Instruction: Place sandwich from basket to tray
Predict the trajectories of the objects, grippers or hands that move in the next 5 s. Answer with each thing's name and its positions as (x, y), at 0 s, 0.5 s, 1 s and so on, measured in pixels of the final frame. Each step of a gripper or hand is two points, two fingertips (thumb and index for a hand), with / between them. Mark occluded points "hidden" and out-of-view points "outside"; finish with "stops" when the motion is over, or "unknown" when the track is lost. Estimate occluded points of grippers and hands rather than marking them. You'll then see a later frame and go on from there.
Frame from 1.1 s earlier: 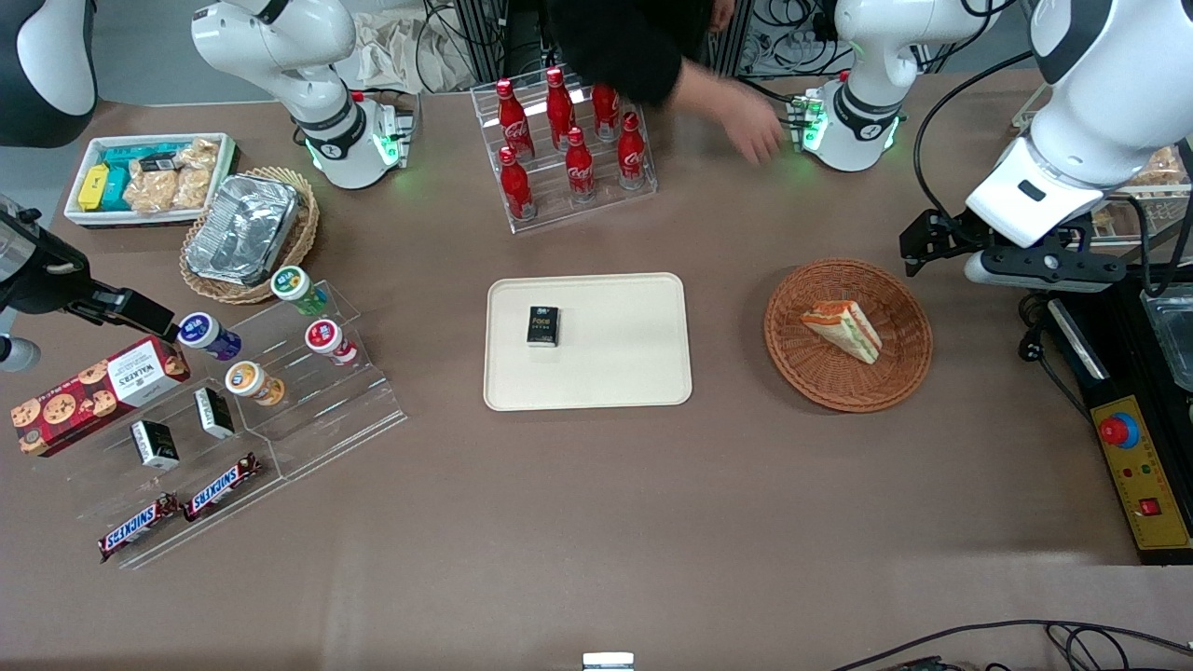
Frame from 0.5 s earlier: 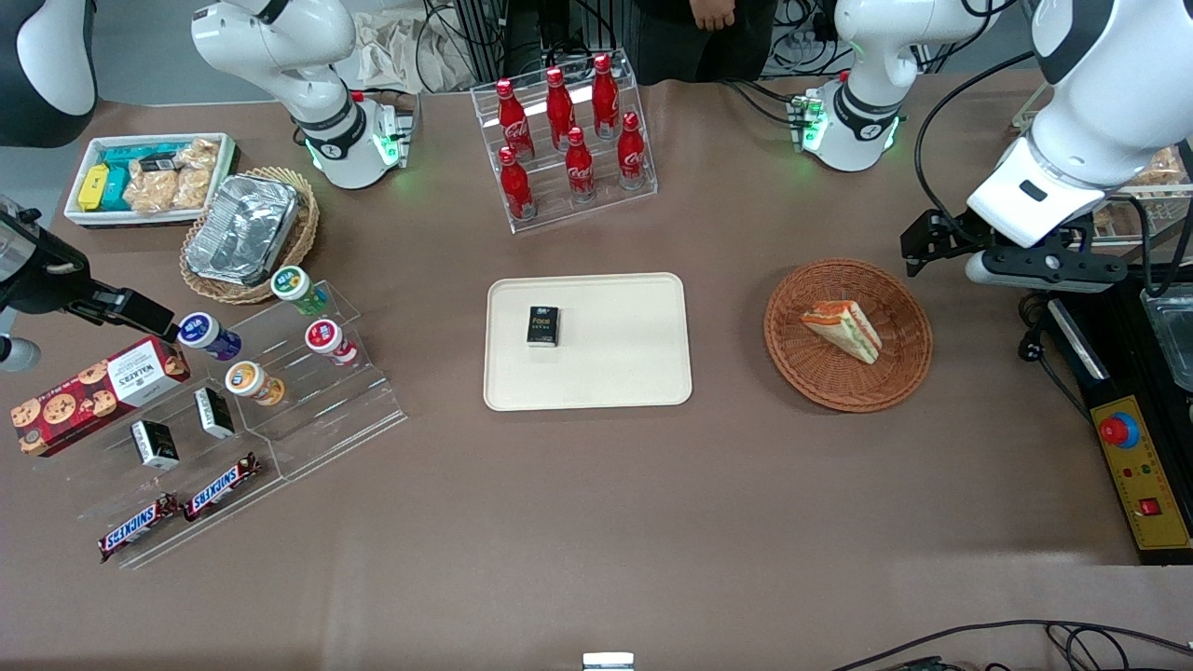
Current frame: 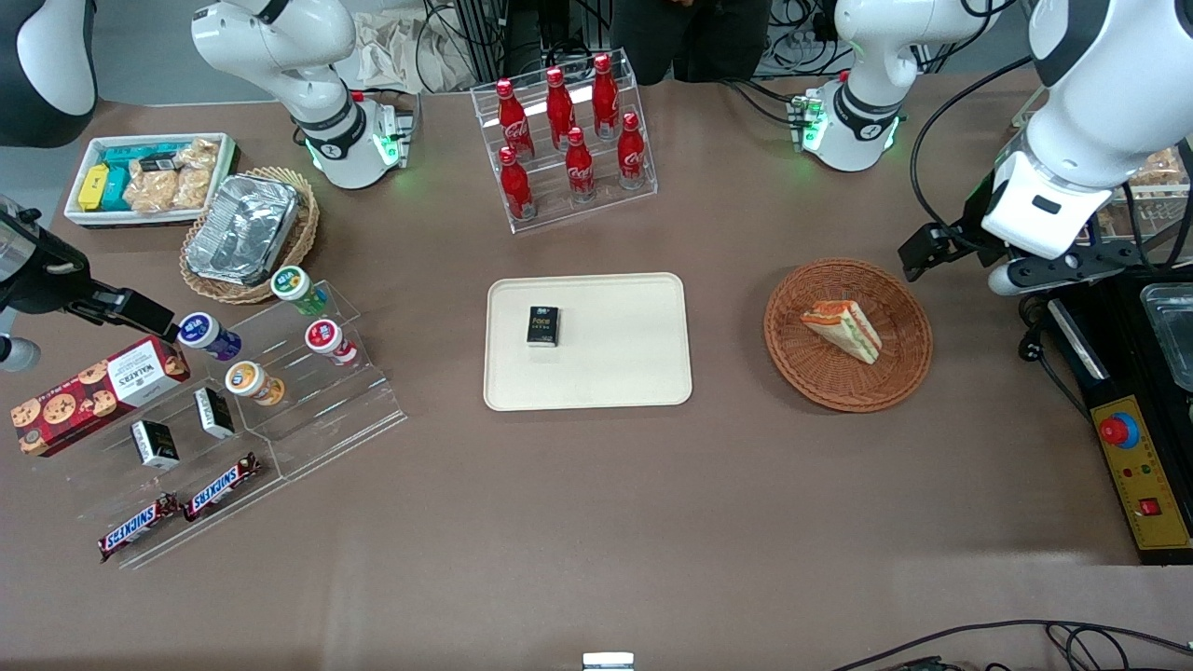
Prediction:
triangular wrapped sandwich: (844, 330) (844, 330) (844, 330) (844, 330) (844, 330) (844, 330) (844, 330) (863, 326) (886, 321) (868, 319) (810, 312)
hand on the left: outside outside outside outside (600, 12)/(593, 20) (583, 18)/(576, 28) (536, 14)/(530, 24) (516, 15)/(511, 25) (505, 16)/(499, 28) stops
hand on the right: outside outside outside outside (738, 13)/(744, 22) (729, 19)/(734, 30) (671, 13)/(678, 23) (653, 9)/(661, 17) (648, 6)/(655, 14) stops
gripper: (909, 276)/(976, 261) (898, 280)/(950, 243) (882, 284)/(924, 239) (866, 311)/(901, 269) (849, 325)/(880, 285) (839, 332)/(867, 293) (838, 330)/(855, 307) (844, 328)/(851, 318) (884, 311)/(891, 305) (870, 305)/(879, 301) (805, 286)/(815, 284)

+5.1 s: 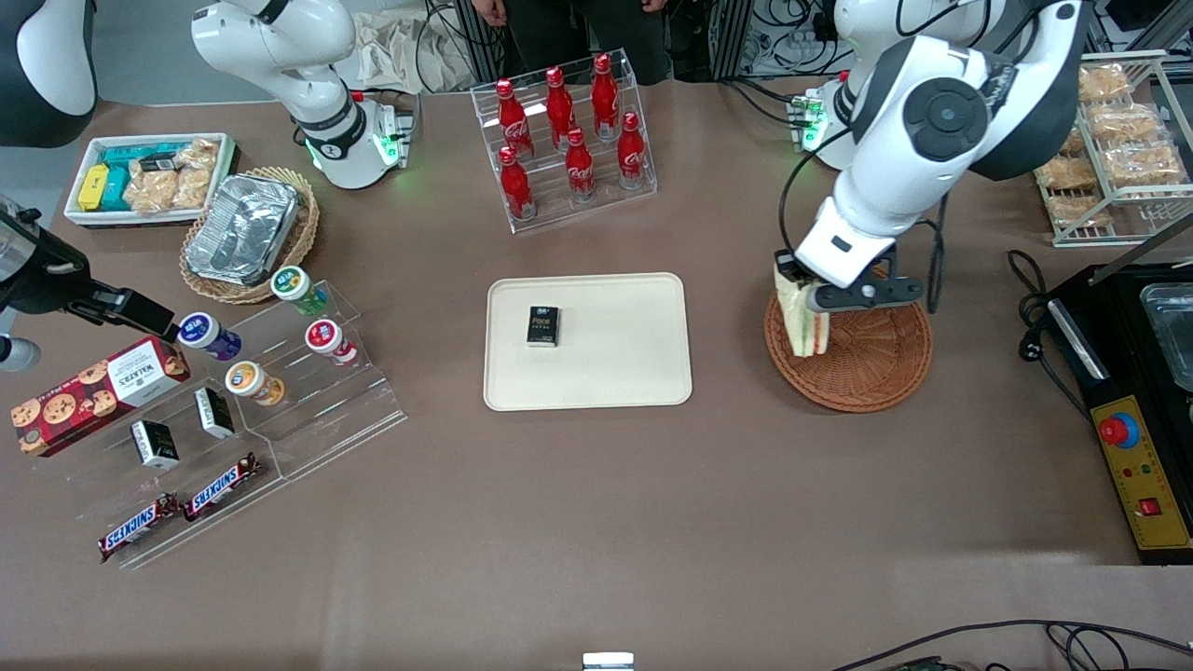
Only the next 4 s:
triangular wrapped sandwich: (802, 311) (745, 315) (690, 328) (663, 337) stops
hand on the left: (505, 19)/(500, 28) (505, 19)/(500, 28) (505, 19)/(500, 28) (505, 19)/(500, 28) (507, 19)/(502, 28) (511, 17)/(506, 26) (521, 15)/(515, 25) (553, 18)/(547, 28) (623, 29)/(616, 42)
hand on the right: (643, 4)/(651, 11) (643, 4)/(651, 11) (643, 4)/(651, 11) (643, 4)/(651, 11) (645, 4)/(653, 11) (650, 4)/(657, 9) (664, 4)/(670, 11) (701, 6)/(707, 14) (756, 9)/(760, 18)
gripper: (799, 285)/(809, 284) (741, 284)/(751, 284) (688, 302)/(696, 304) (660, 317)/(668, 318) (652, 323)/(669, 324) (637, 327)/(686, 330) (720, 339)/(780, 334) (788, 339)/(853, 331) (857, 316)/(924, 314)

